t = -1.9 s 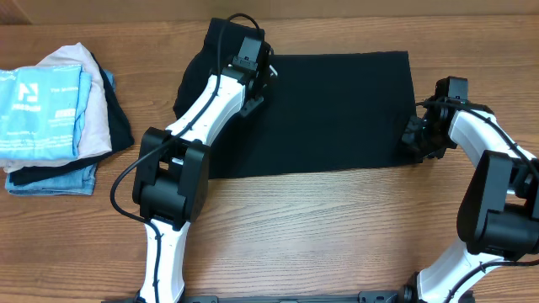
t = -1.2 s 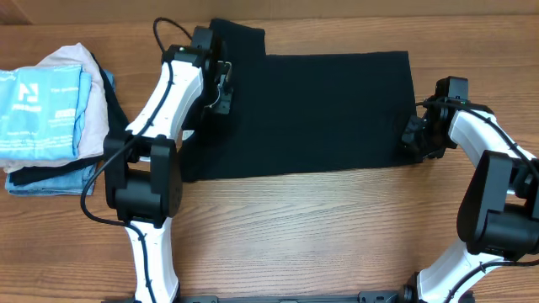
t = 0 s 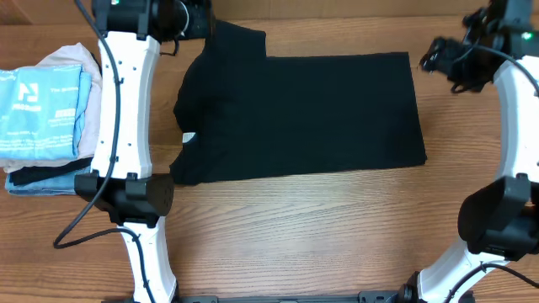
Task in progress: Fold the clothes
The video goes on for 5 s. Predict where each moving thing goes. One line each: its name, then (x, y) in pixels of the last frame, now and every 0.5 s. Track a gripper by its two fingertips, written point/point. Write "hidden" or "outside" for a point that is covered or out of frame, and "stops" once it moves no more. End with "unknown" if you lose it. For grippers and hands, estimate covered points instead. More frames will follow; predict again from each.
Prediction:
robot's left gripper: (186, 25)/(213, 21) (195, 42)/(214, 38) (215, 82)/(215, 82) (214, 75)/(214, 75) (214, 89)/(214, 89) (208, 77)/(209, 77) (189, 33)/(197, 31) (169, 131)/(190, 125) (156, 177)/(180, 162) (163, 179)/(184, 164) (167, 178)/(187, 164)
robot's right gripper: (423, 60)/(453, 72) (428, 60)/(439, 63) (403, 77)/(403, 77) (391, 82)/(391, 82) (390, 95)/(391, 95) (393, 84)/(401, 86) (456, 95)/(468, 102) (424, 151)/(445, 169) (418, 151)/(433, 166) (418, 154)/(429, 165) (413, 152)/(423, 162)

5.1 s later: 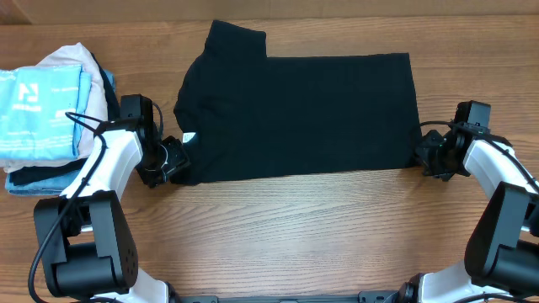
black t-shirt: (296, 114) (296, 114) (296, 114) (296, 114) (298, 123) (299, 128) stops
robot's left gripper: (167, 178)/(187, 164) (176, 172)/(179, 170) (176, 174)/(188, 167) (182, 172)/(182, 172) (189, 191)/(190, 191) (185, 199)/(187, 198) (158, 101)/(193, 87) (178, 34)/(209, 24) (212, 47)/(235, 42) (210, 42)/(230, 39) (211, 45)/(229, 43)
robot's right gripper: (414, 154)/(423, 163) (423, 162)/(423, 162) (416, 155)/(431, 169) (421, 164)/(421, 164) (424, 177)/(424, 177) (421, 165)/(434, 177) (432, 94)/(455, 112) (424, 55)/(451, 65) (405, 61)/(430, 68) (398, 71)/(422, 77) (397, 73)/(421, 79)

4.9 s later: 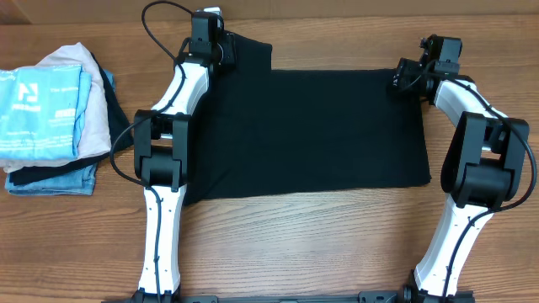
black t-shirt: (299, 128) (299, 128) (299, 128) (299, 128) (299, 128) (300, 130) (301, 136) (301, 147) (302, 156) (302, 160) (302, 161)
robot's left gripper: (211, 45)/(230, 42) (219, 45)/(219, 45) (213, 36)/(222, 36) (212, 43)/(232, 42) (221, 40)/(221, 40) (215, 52)/(215, 52) (211, 78)/(212, 78) (219, 100)/(219, 100) (205, 152)/(205, 152) (197, 163)/(197, 163) (192, 182)/(203, 181)
robot's right gripper: (397, 73)/(421, 79) (408, 75)/(411, 76) (398, 62)/(417, 67) (402, 71)/(415, 74) (405, 71)/(405, 71) (412, 70)/(412, 70) (422, 84)/(422, 84) (431, 100)/(431, 100) (436, 136)/(436, 136) (433, 164)/(433, 164) (422, 157)/(448, 172)

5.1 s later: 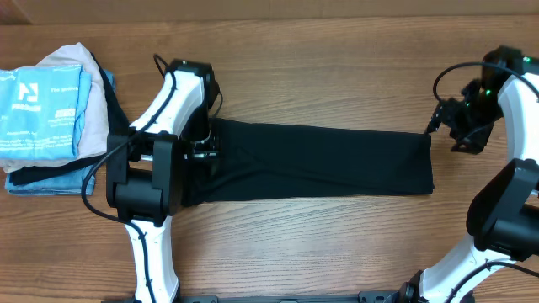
robot's left gripper: (186, 179)/(210, 178) (210, 144)/(210, 144) (229, 147)/(229, 147) (233, 138)/(250, 141) (238, 146)/(249, 160) (245, 154)/(245, 154) (270, 162)/(270, 164) (246, 139)/(247, 139) (272, 175)/(272, 175) (269, 157)/(269, 157) (240, 185)/(240, 185)
robot's right gripper: (425, 137)/(452, 152) (404, 148)/(404, 148) (405, 176)/(405, 176) (405, 172)/(405, 172) (404, 171)/(406, 172) stops

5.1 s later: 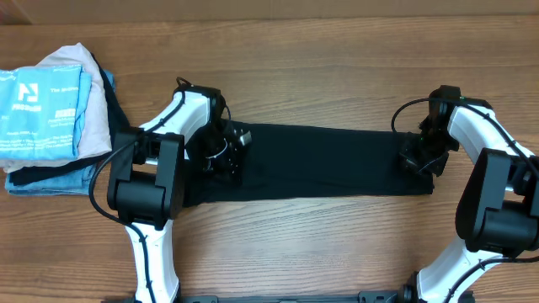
black t-shirt: (302, 162) (302, 162) (302, 162) (323, 158) (339, 155) (325, 156) stops
robot's left gripper: (240, 183)/(240, 183) (195, 126)/(210, 120) (178, 124)/(196, 116) (178, 126)/(196, 118) (174, 128)/(198, 118) (172, 127)/(200, 115) stops
robot's right gripper: (400, 170)/(407, 174) (437, 144)/(460, 160) (409, 166)/(418, 170) (461, 152)/(462, 152) (427, 129)/(428, 130) (362, 132)/(362, 132) (340, 150)/(344, 150) (379, 136)/(379, 136) (392, 165)/(392, 165) (394, 113)/(394, 113) (389, 114)/(389, 114)

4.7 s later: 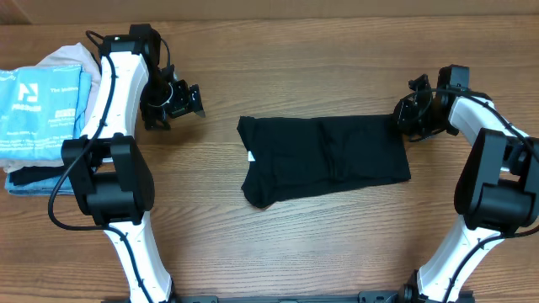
robot's right gripper: (386, 123)/(386, 123) (354, 153)/(354, 153) (341, 160)/(341, 160) (347, 173)/(347, 173) (333, 135)/(333, 135) (330, 129)/(330, 129) (428, 122)/(442, 127) (389, 150)/(402, 151) (391, 148)/(403, 148) (392, 148)/(393, 148) (393, 144)/(394, 144)

